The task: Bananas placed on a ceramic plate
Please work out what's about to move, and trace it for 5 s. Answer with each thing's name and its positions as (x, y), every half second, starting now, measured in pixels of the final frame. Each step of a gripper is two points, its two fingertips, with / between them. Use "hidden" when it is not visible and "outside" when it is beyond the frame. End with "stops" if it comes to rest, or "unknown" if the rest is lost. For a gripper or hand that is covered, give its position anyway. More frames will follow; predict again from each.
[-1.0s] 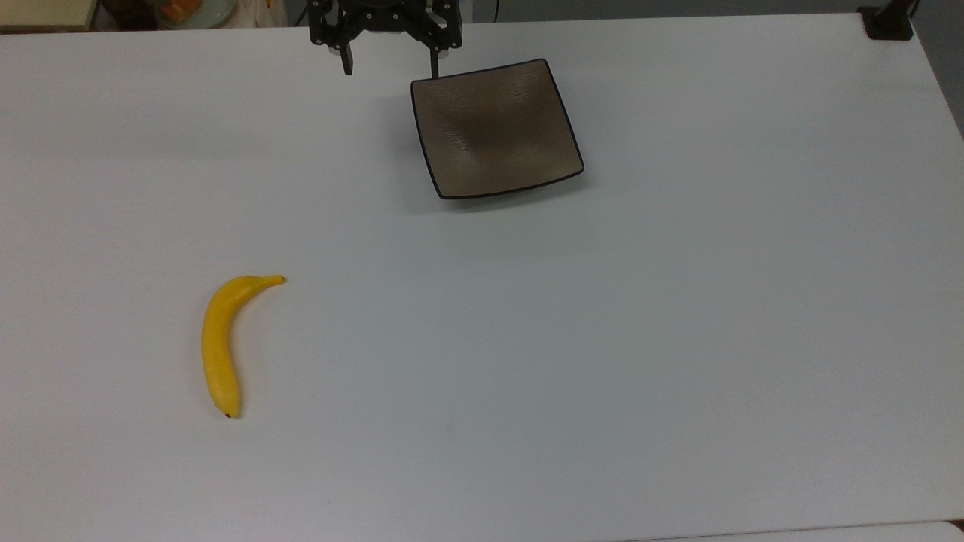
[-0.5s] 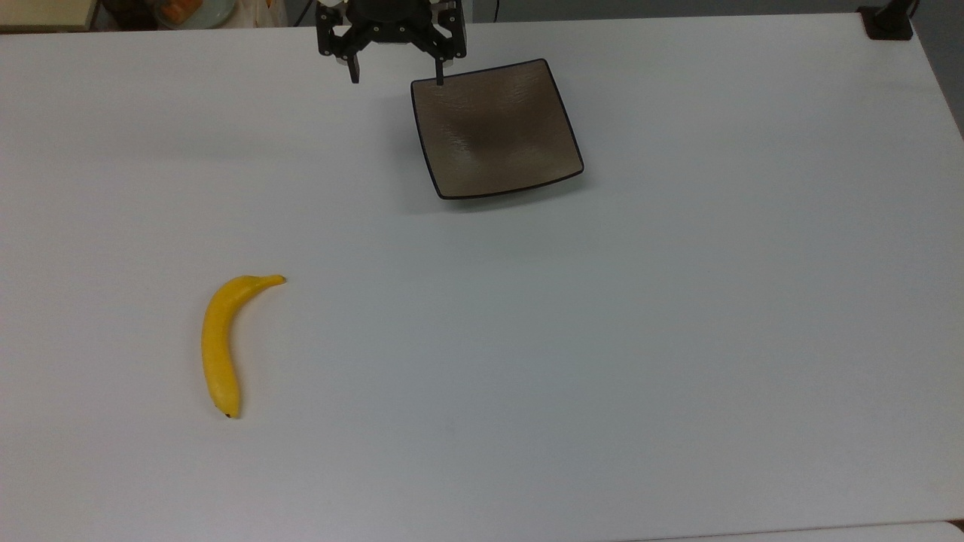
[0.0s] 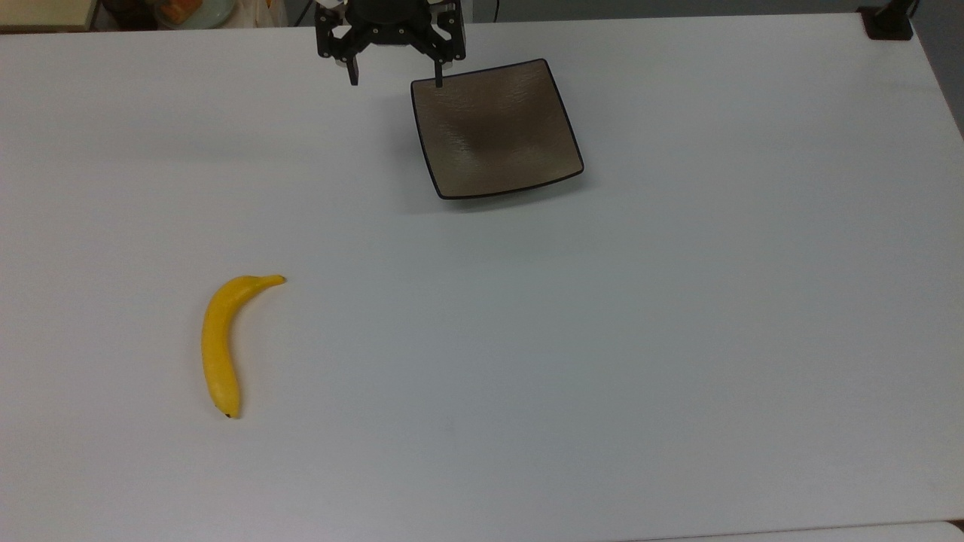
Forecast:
yellow banana: (224, 334) (224, 334) (224, 334) (224, 334) (224, 334) (224, 334) (218, 338) (215, 334) (242, 289) (318, 223) (391, 155)
gripper: (359, 80)/(435, 82) (329, 108)/(406, 109) (264, 150)/(341, 153) (197, 229)/(271, 239) (178, 283)/(248, 297) (181, 311)/(246, 325) (204, 330)/(226, 335) (187, 337)/(210, 342) (220, 283)/(245, 287) (289, 210)/(314, 212) (368, 142)/(392, 142)

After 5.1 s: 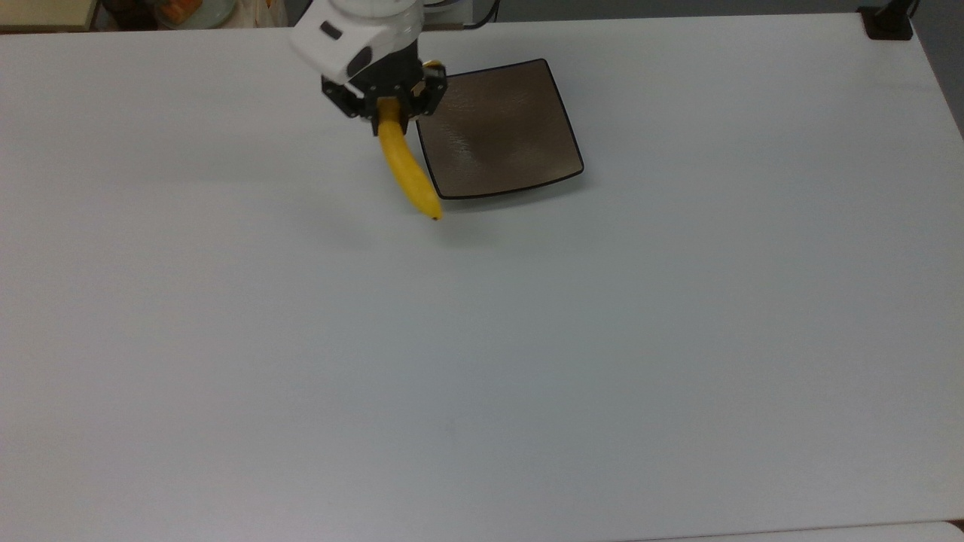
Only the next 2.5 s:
yellow banana: (405, 142) (463, 105) (492, 119) (479, 128) (492, 120) (494, 119)
gripper: (381, 129)/(405, 128) (429, 92)/(455, 89) (411, 90)/(477, 80) (400, 113)/(472, 106) (388, 142)/(462, 138) (366, 106)/(441, 104)

